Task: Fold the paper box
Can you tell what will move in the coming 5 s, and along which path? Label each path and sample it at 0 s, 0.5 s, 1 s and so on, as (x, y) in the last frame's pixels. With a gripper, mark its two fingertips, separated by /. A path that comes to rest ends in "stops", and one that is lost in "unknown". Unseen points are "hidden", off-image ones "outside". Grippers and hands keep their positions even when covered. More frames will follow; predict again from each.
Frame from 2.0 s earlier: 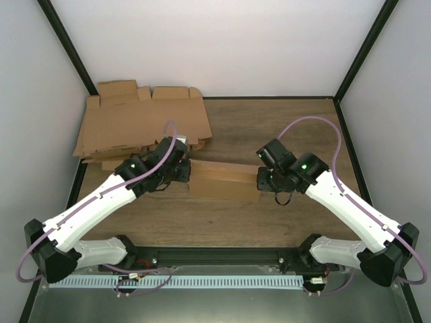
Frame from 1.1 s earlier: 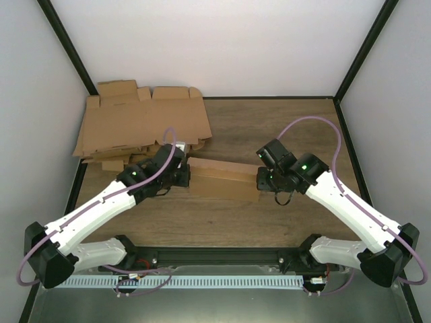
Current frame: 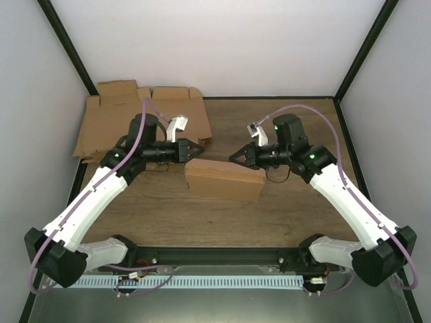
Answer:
folded brown cardboard box: (224, 180) (225, 182) (226, 182) (226, 182) (226, 182) (226, 182) (226, 184) (232, 197) (233, 200) (243, 197) (266, 191)
robot's left gripper: (204, 149)/(204, 149) (198, 161)/(198, 161) (198, 167)/(198, 167) (198, 170)/(198, 170) (200, 163)/(200, 163) (203, 170)/(203, 170) (201, 181)/(201, 181) (193, 211)/(195, 211) (187, 210)/(195, 207) (201, 219)/(201, 219) (264, 205)/(264, 205)
robot's right gripper: (231, 159)/(231, 159) (241, 170)/(241, 170) (246, 172)/(246, 172) (245, 177)/(245, 177) (245, 170)/(245, 170) (245, 174)/(245, 174) (249, 182)/(249, 182) (257, 210)/(260, 213) (248, 196)/(253, 199) (250, 188)/(256, 191) (266, 176)/(281, 182)

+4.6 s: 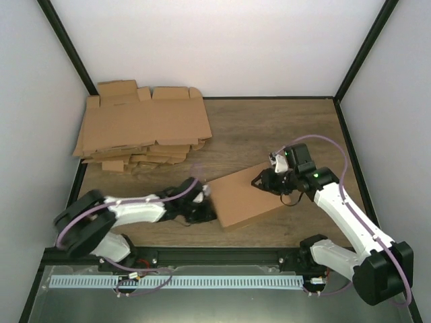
folded brown cardboard box: (247, 196) (274, 189) (292, 184) (288, 181) (279, 174) (280, 169) (300, 167) (310, 162) (310, 162) (312, 154) (316, 129)
robot's left gripper: (216, 217)/(216, 217) (258, 202)/(259, 202) (221, 185)/(240, 187) (202, 179)/(224, 183) (191, 178)/(213, 181) (174, 170)/(198, 172) (173, 171)/(196, 173) (175, 173)/(198, 175) stops
robot's right gripper: (252, 183)/(259, 185) (268, 176)/(288, 185) (301, 172)/(320, 191) (301, 166)/(313, 185) (269, 132)/(289, 140) (209, 180)/(229, 177) (246, 182)/(269, 185) (265, 183)/(285, 195) (305, 194)/(305, 194) (305, 190)/(305, 190) (317, 163)/(317, 163)

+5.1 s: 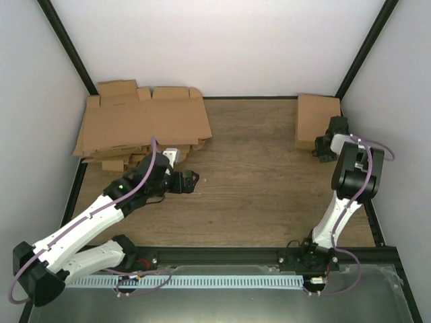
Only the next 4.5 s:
robot's left gripper: (176, 175)/(199, 177) (176, 174)/(199, 175) (178, 175)/(200, 177) (179, 173)/(202, 174) (178, 169)/(201, 171) (161, 158)/(187, 159) (152, 161)/(178, 165) (126, 154)/(152, 151) (120, 151)/(145, 149) (126, 146)/(150, 147)
robot's right gripper: (321, 153)/(321, 153) (334, 151)/(334, 151) (294, 113)/(294, 113) (298, 122)/(298, 122) (291, 115)/(295, 117) (267, 139)/(287, 138) (275, 161)/(297, 160) (276, 158)/(300, 155) (277, 151)/(300, 148) (279, 149)/(303, 147)

